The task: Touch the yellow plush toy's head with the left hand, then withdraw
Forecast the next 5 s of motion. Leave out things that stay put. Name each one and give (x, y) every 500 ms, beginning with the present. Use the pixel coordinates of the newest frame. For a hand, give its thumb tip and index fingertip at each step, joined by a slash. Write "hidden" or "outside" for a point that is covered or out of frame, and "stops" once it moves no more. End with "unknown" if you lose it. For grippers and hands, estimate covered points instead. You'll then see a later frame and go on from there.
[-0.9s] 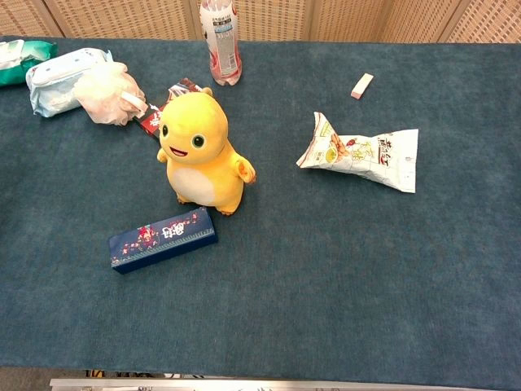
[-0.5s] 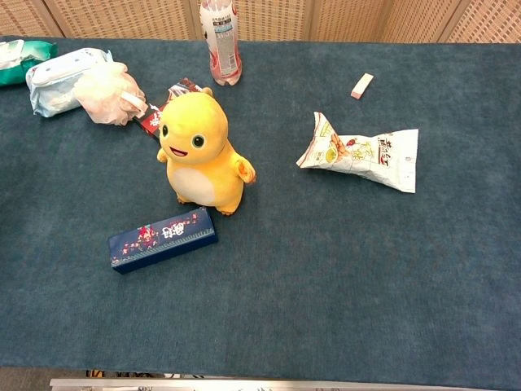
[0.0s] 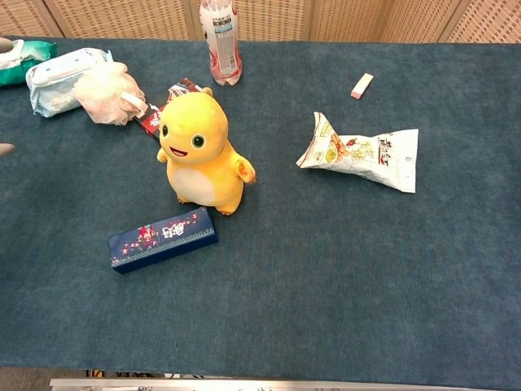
left robot hand: (13, 148)/(11, 45) (103, 106)/(125, 32) (172, 129)/(201, 58) (209, 145)/(238, 81) (213, 139)/(239, 77) (220, 142)/(246, 79) (219, 141)/(243, 78) (219, 133)/(244, 67) (230, 152)/(253, 86) (219, 134)/(242, 67) (128, 120)/(135, 35)

